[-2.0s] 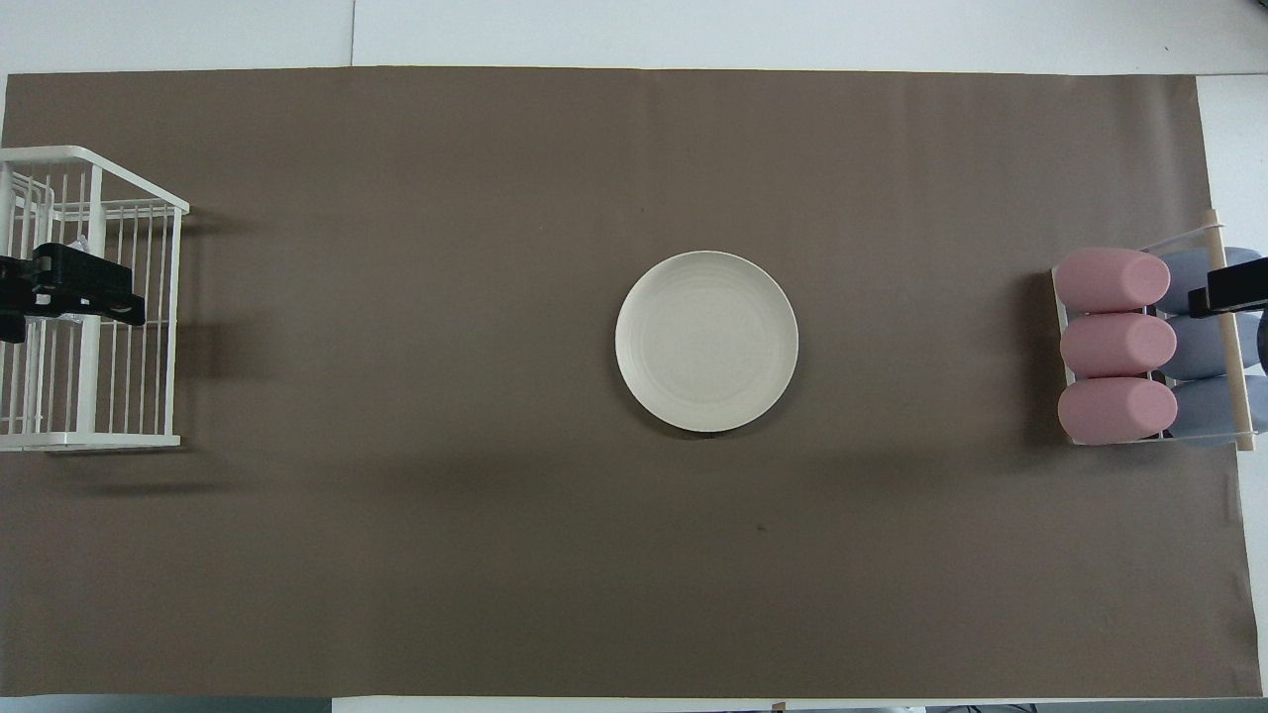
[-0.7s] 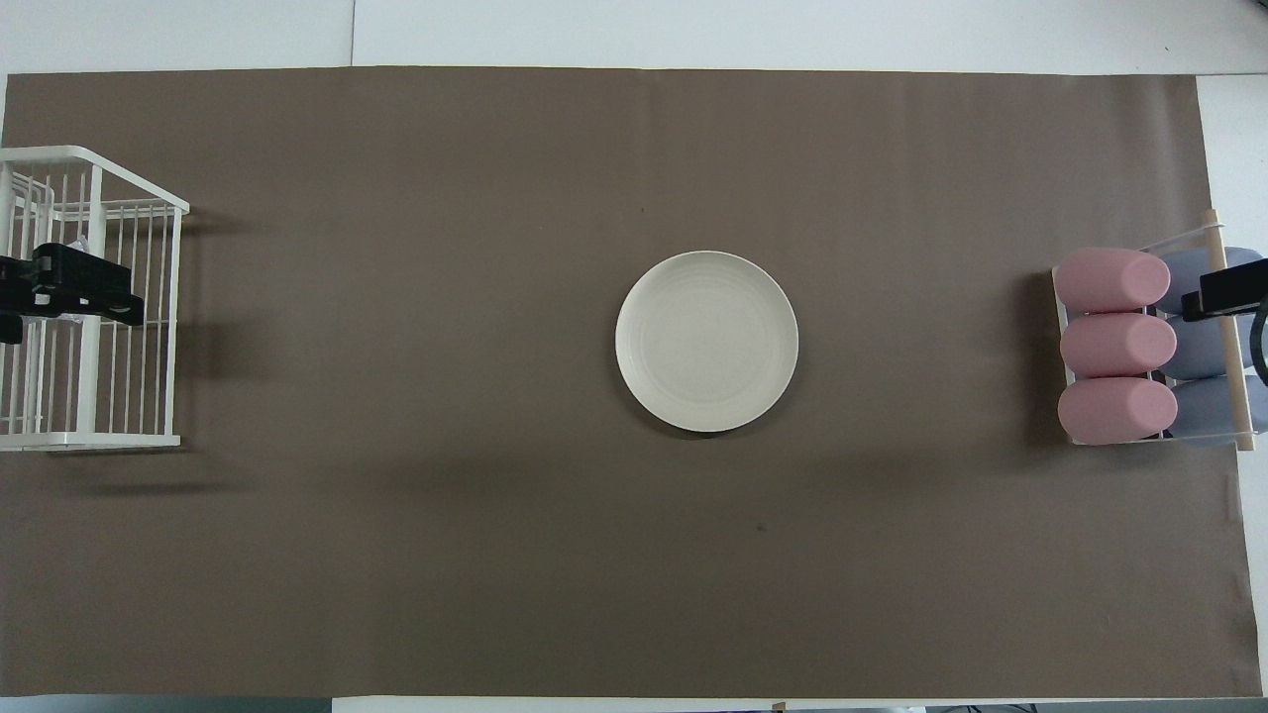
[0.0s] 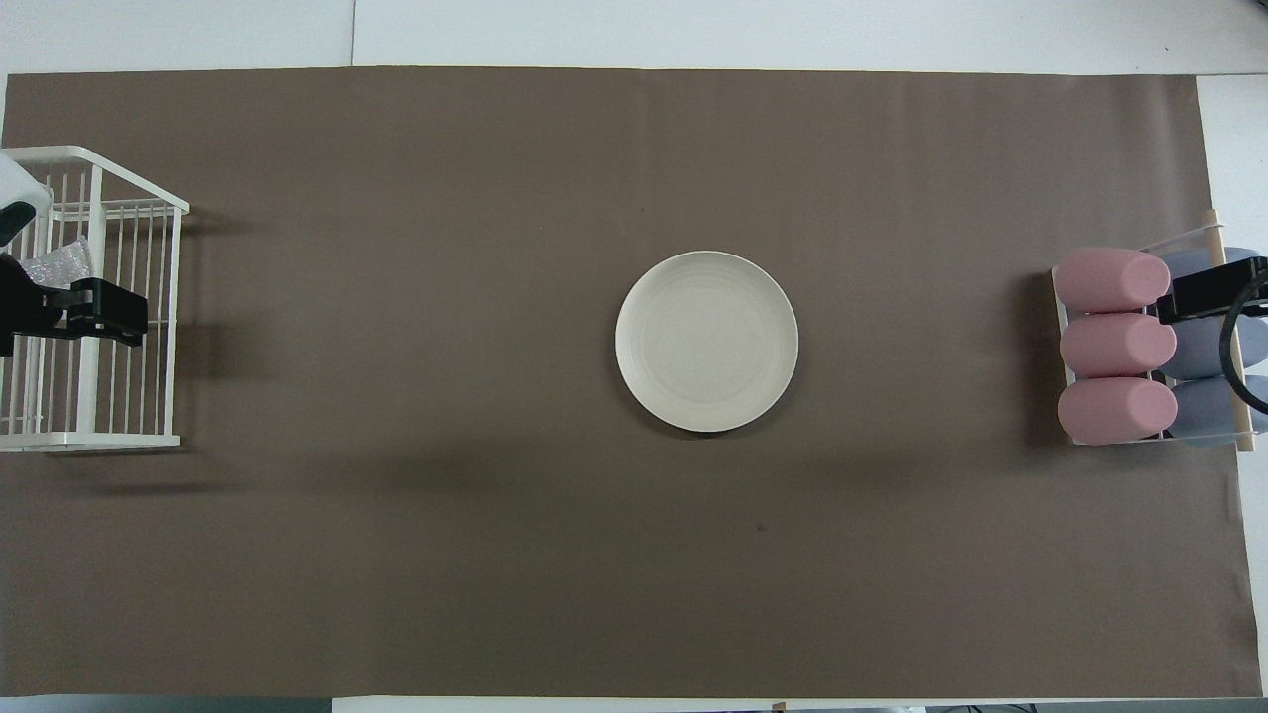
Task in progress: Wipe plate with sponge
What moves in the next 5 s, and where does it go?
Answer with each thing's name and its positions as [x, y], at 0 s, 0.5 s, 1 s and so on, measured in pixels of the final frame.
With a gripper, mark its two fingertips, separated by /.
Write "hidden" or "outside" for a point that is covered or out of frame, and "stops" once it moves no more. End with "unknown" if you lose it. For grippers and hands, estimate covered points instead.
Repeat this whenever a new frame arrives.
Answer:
silver mesh sponge: [61, 279] hidden hidden hidden hidden hidden hidden hidden hidden hidden [239, 273]
robot's left gripper: [122, 341]/outside [152, 327]/[35, 316] [135, 305]/[27, 283] [139, 288]/[38, 260] [123, 288]/[23, 266] [102, 289]/[29, 275] [68, 284]/[59, 283] [66, 283]/[62, 282] [44, 258]/[40, 257] [97, 243]/[92, 243] [239, 247]/[236, 248]
robot's right gripper: outside/[1169, 312] [1262, 348]/[1166, 281] [1209, 367]/[1157, 265] [1195, 356]/[1160, 251] [1094, 367]/[1052, 266] [1042, 356]/[1020, 257] [947, 372]/[937, 273] [908, 374]/[899, 276] [904, 370]/[896, 272] [914, 366]/[907, 268] [918, 372]/[902, 275]

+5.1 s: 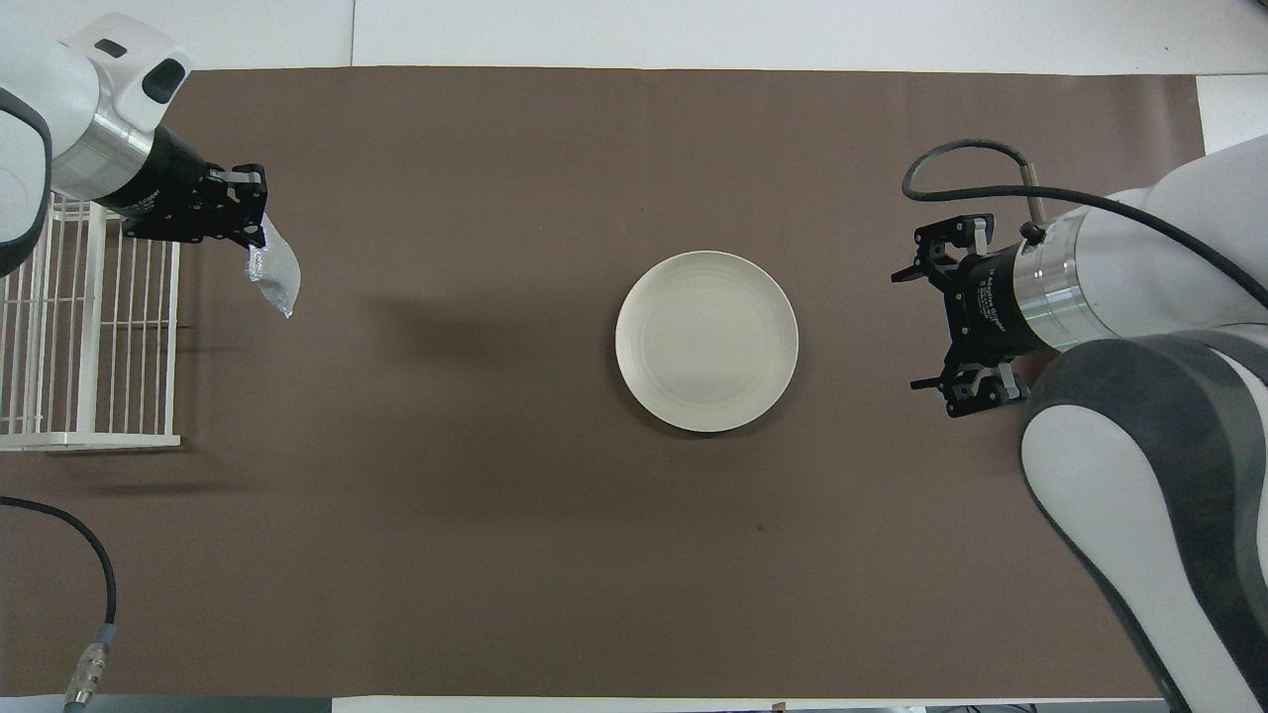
silver mesh sponge: [271, 267] [325, 265] [400, 294] [440, 335] [461, 358] [483, 383] stops
robot's left gripper: [256, 238]/[253, 239] [323, 228]/[321, 230] [356, 289]/[355, 291] [401, 332]/[400, 333] [416, 375]/[416, 376] [436, 372]/[437, 373] [424, 379]/[425, 380] stops
robot's right gripper: [917, 379]/[898, 282] [872, 414]/[839, 318] [831, 395]/[803, 293] [755, 371]/[727, 276] [711, 361]/[682, 265] [598, 396]/[577, 301] [579, 397]/[570, 300] [546, 413]/[535, 315] [518, 416]/[510, 321] [503, 446]/[496, 351] [506, 454]/[499, 361]

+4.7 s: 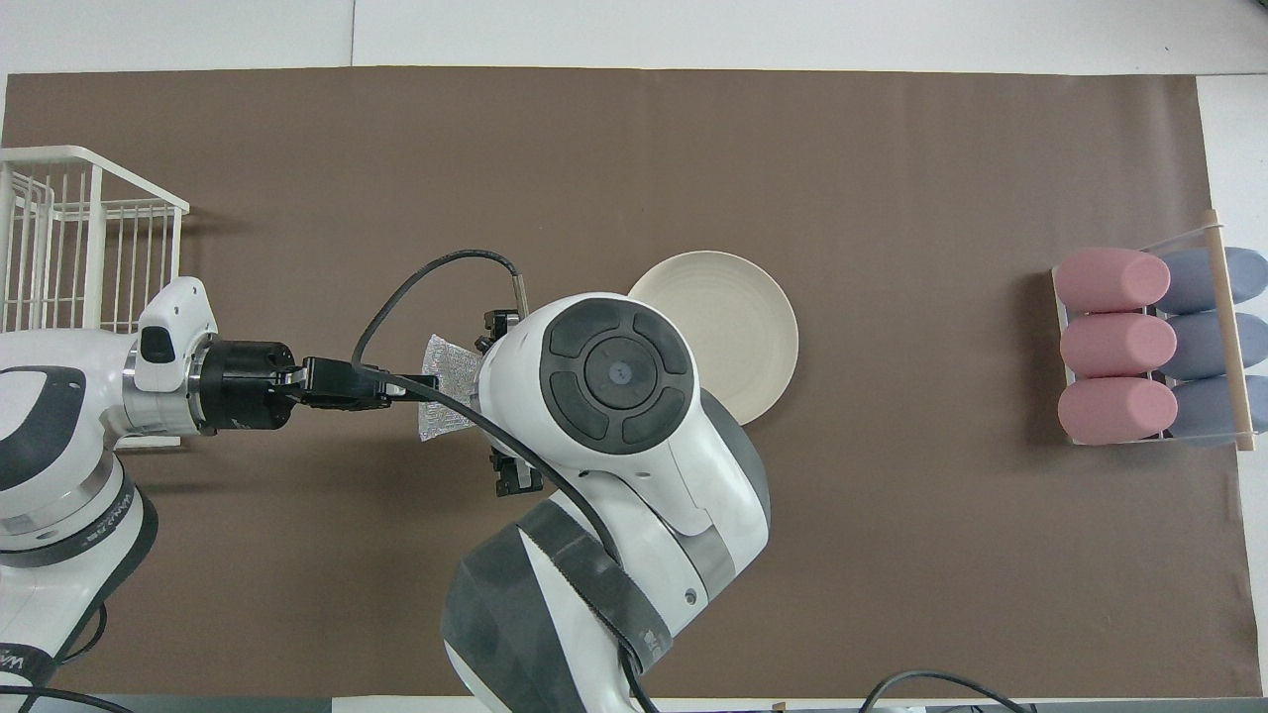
silver mesh sponge: [485, 388] [485, 390] [485, 392] [483, 398] [485, 399] [540, 369] [668, 303] [736, 286] [725, 324] [740, 325] [742, 326]
robot's left gripper: [430, 385]/[431, 386] [430, 386]/[431, 387] [431, 388]/[431, 389] [433, 391]/[434, 391] [437, 393]/[438, 394] [418, 386]/[433, 399] [413, 386]/[429, 401] [418, 392]/[417, 402] [398, 380]/[376, 392] [348, 358]/[302, 372] [305, 352]/[228, 360]
robot's right gripper: [502, 453]/[495, 359] [508, 454]/[501, 361] [505, 438]/[500, 368] [502, 416]/[501, 389] [506, 406]/[505, 392] [523, 400]/[523, 389] [702, 301]/[702, 290] [748, 302]/[749, 293] [727, 347]/[726, 338] [756, 332]/[756, 323] [760, 327]/[760, 318]

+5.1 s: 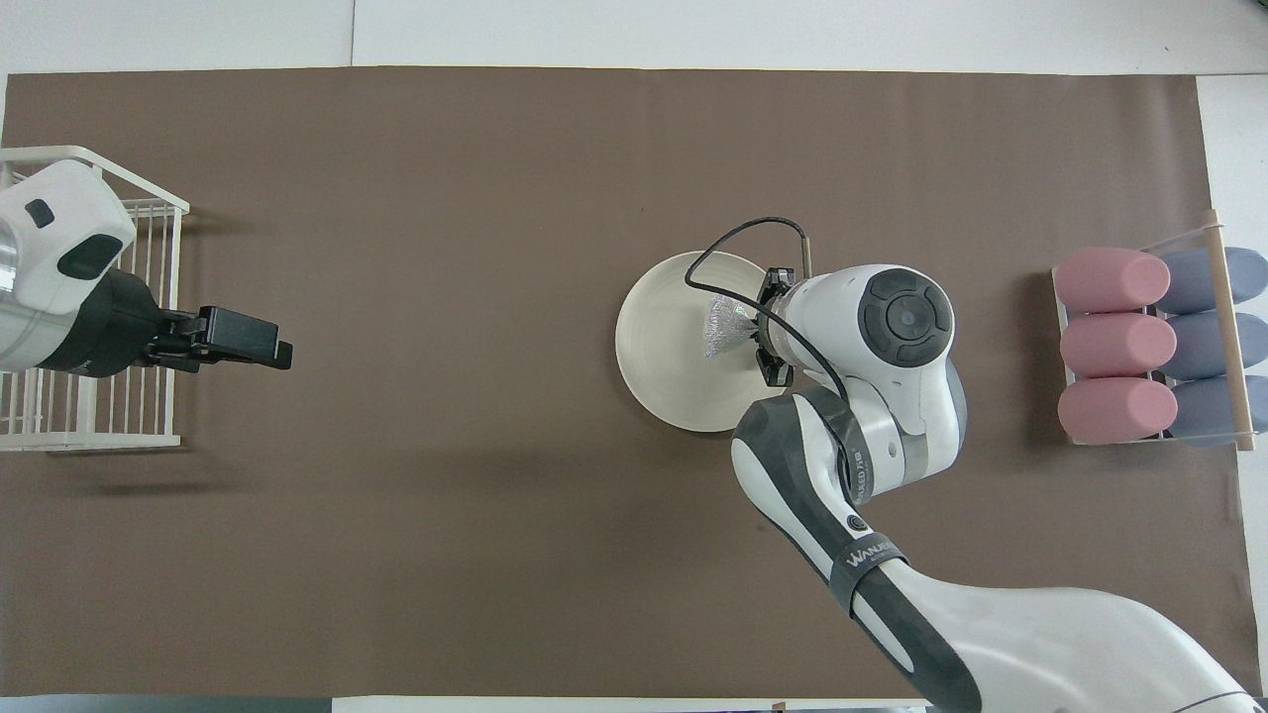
silver mesh sponge: [741, 329] [717, 335] [682, 341] [658, 330] [656, 328] [662, 321] [653, 326] [649, 339] [699, 328] [764, 316] [733, 327]
round white plate: [707, 341] [707, 341] [707, 341] [707, 341] [707, 341] [707, 341] [707, 341] [707, 341] [707, 341] [733, 339] [733, 339]
robot's left gripper: [284, 355]/[200, 360] [187, 356]/[80, 355] [139, 362]/[20, 360] [140, 362]/[25, 364] [140, 360]/[26, 366] [142, 360]/[28, 366] [143, 360]/[29, 366] [142, 359]/[28, 366] [156, 361]/[42, 366] stops
robot's right gripper: [755, 332]/[755, 323] [732, 337]/[732, 329] [697, 348]/[697, 340] [675, 340]/[676, 331] [678, 333]/[678, 324] [674, 322]/[675, 313] [669, 334]/[669, 326] [671, 350]/[672, 341] [721, 335]/[722, 327] [788, 323]/[789, 315] [745, 335]/[746, 327]

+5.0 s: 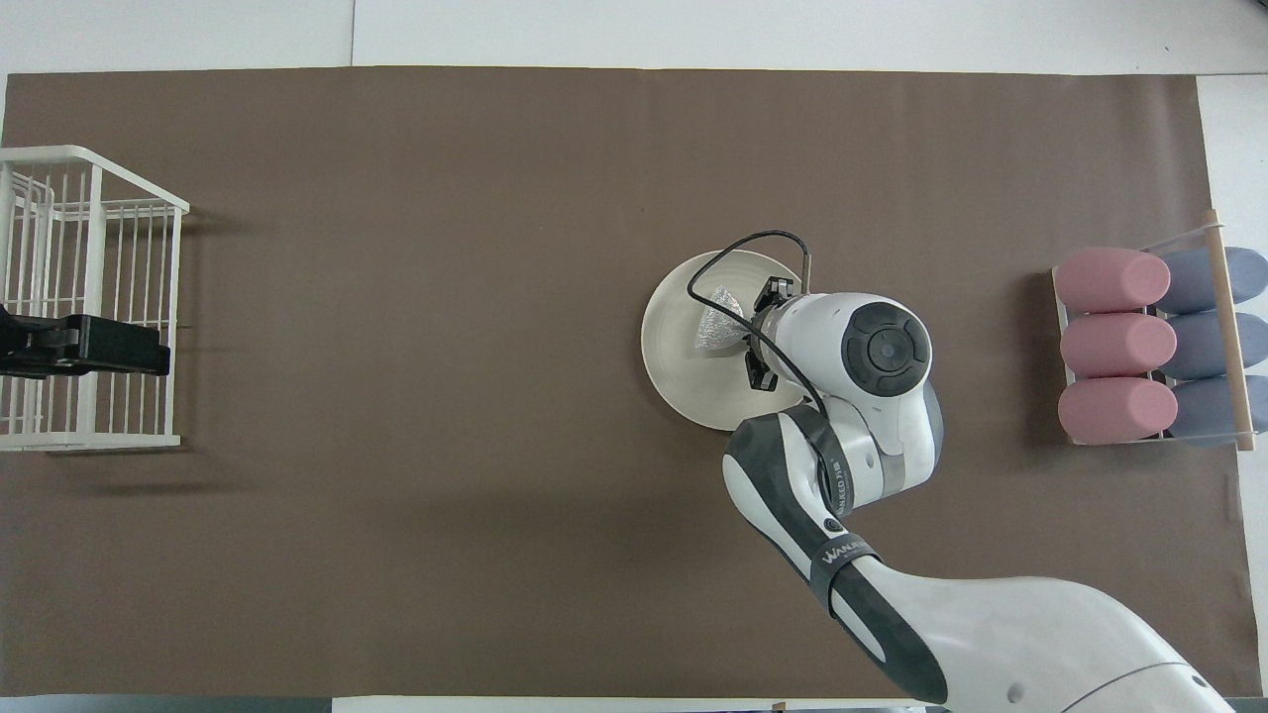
silver mesh sponge: [733, 327] [685, 337] [670, 339] [729, 323] [737, 336] [729, 339] [649, 333] [544, 355] [511, 360] stops
robot's left gripper: [155, 361]/[40, 366] [155, 361]/[41, 366] [155, 362]/[40, 367] [153, 362]/[38, 367] [148, 361]/[33, 368] [150, 359]/[45, 372] [205, 323]/[146, 355] [271, 323]/[251, 354] [318, 319]/[324, 346] [388, 319]/[395, 345] [450, 319]/[451, 343]
robot's right gripper: [746, 335]/[747, 326] [687, 348]/[689, 340] [699, 342]/[700, 334] [743, 333]/[745, 325] [755, 343]/[756, 335] [746, 354]/[747, 344] [667, 349]/[669, 338] [559, 380]/[560, 368] [526, 377]/[527, 366] stops

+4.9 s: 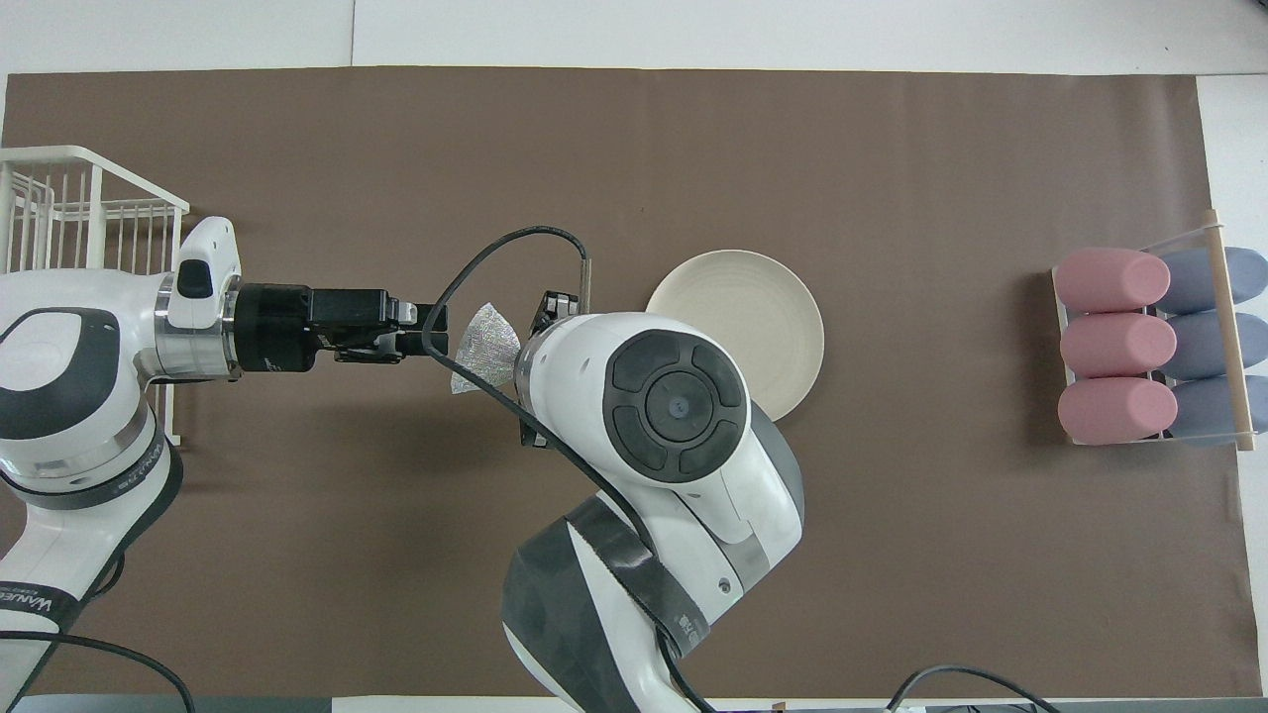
silver mesh sponge: [507, 356] [511, 353] [515, 349] [517, 349] [518, 352] [502, 362] [450, 359] [391, 366] [313, 383] [220, 400] hidden
robot's left gripper: [447, 318]/[448, 343] [477, 324]/[474, 338] [479, 326]/[477, 331] [478, 330]/[478, 330] [478, 331]/[478, 331] [463, 331]/[463, 332] [420, 325]/[419, 325] [360, 327]/[358, 327] [309, 348]/[308, 349] [217, 358]/[215, 358] [117, 346]/[114, 346]
robot's right gripper: [529, 370]/[531, 359] [532, 367]/[534, 357] [537, 362]/[539, 351] [538, 362]/[539, 352] [541, 393]/[549, 338] [613, 404]/[622, 314] [828, 342]/[826, 251] [1097, 360]/[1049, 270] [1177, 362]/[1098, 294] [1163, 382]/[1070, 327] [1217, 370]/[1120, 333]

